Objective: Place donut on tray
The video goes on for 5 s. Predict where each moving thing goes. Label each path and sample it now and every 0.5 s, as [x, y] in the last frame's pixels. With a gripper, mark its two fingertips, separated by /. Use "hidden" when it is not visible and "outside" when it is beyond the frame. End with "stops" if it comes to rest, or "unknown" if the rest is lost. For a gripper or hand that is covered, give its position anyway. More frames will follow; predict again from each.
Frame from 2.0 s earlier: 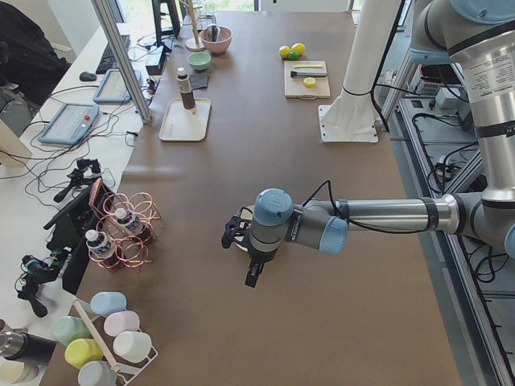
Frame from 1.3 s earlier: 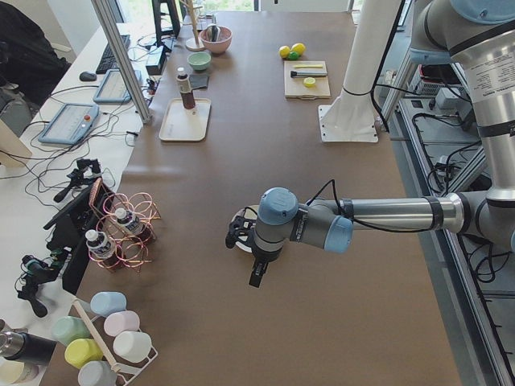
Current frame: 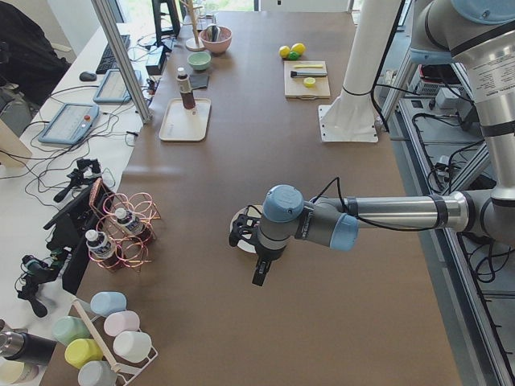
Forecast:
robot's left gripper: [258, 281]/[267, 255] [257, 280]/[266, 254] [256, 277]/[264, 251] [249, 261]/[255, 237] [238, 265]/[245, 244] [240, 261]/[245, 242] [243, 261]/[248, 246] [245, 260]/[249, 247] [247, 256]/[251, 245] [249, 254]/[250, 251] [250, 242]/[250, 240]

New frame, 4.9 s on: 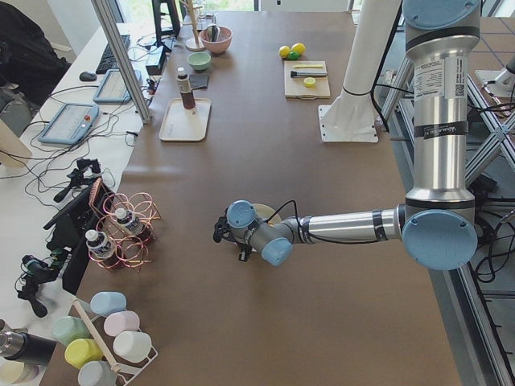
white round plate: [257, 228] [244, 206] [232, 184] [214, 157] [196, 129] [188, 122] [183, 122] stops
golden donut: hidden hidden [238, 183] [222, 158] [203, 130] [195, 122] [191, 121] stops
robot's left gripper: [250, 245]/[250, 243] [240, 223]/[240, 222] [216, 185]/[216, 184] [204, 152]/[204, 151] [205, 138]/[204, 137] [195, 131]/[194, 131] [195, 134]/[194, 133] [195, 133]/[194, 131] [200, 136]/[192, 123] [209, 157]/[204, 141] [224, 199]/[227, 180]

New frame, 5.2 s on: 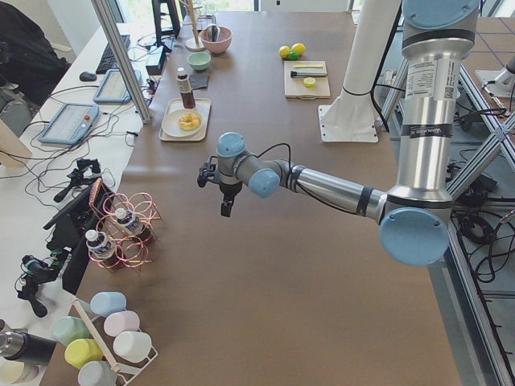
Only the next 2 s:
robot's left gripper: [227, 216]/[233, 196] [235, 263]/[247, 241] [242, 278]/[254, 255] stops

